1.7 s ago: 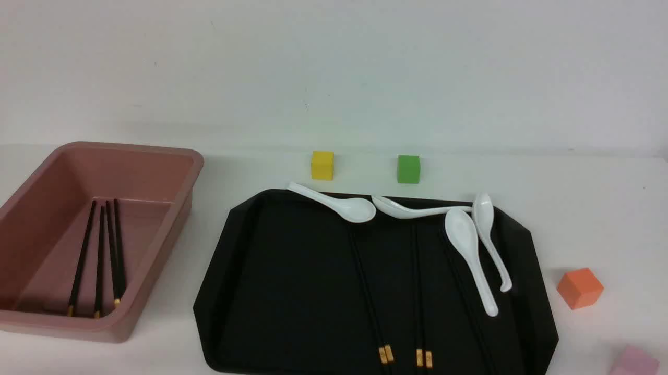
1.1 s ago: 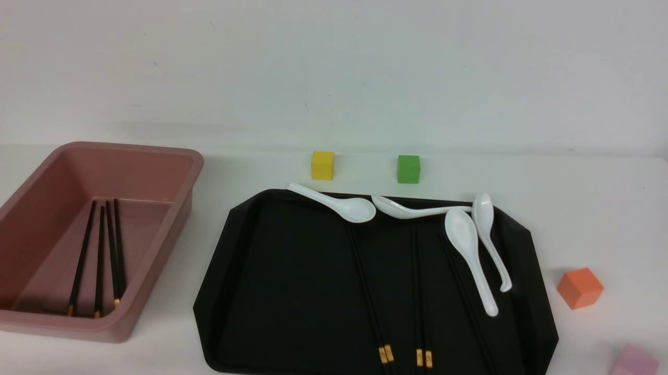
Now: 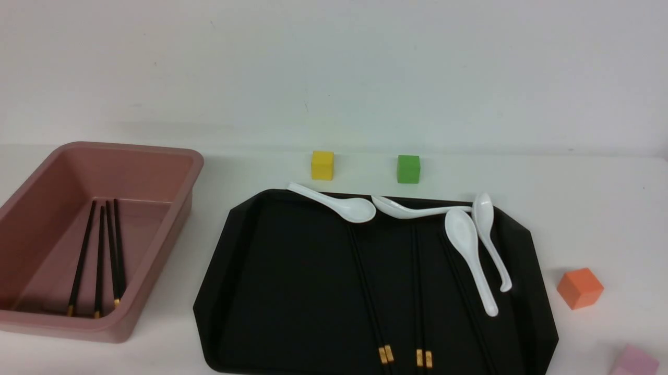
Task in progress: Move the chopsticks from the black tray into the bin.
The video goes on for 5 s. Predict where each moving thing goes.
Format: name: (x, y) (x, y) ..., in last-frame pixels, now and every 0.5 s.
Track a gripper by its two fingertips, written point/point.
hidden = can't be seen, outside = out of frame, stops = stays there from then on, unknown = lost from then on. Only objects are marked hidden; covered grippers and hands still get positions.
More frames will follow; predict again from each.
black chopstick pair with gold bands: (369, 298) (369, 298) (369, 298) (369, 298) (369, 298) (369, 298) (369, 298) (369, 298) (342, 237) (230, 186) (96, 210)
robot's left gripper: outside outside outside (123, 300)/(123, 300) outside (347, 330)/(364, 329) (370, 301)/(401, 296) (361, 314)/(386, 309) (372, 272)/(381, 271) (210, 164)/(222, 163) (75, 207)/(86, 205)

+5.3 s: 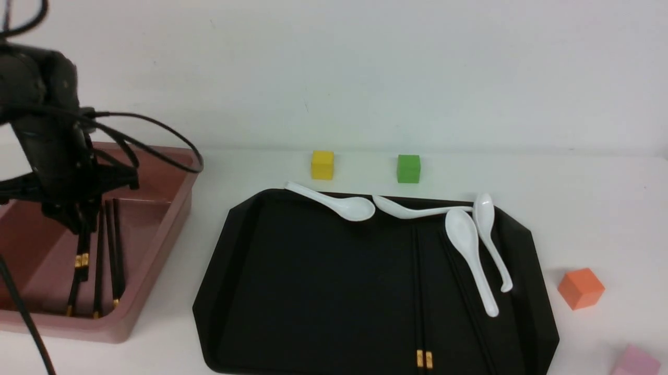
black chopstick pair with gold bands: (86, 224) (90, 243) (95, 261) stops
robot's left gripper: (80, 226)/(91, 225) (64, 206)/(89, 202) (105, 103)/(105, 103) (74, 207)/(74, 207) (86, 326)/(86, 326) (86, 337)/(86, 337) (47, 296)/(47, 296) outside outside stops

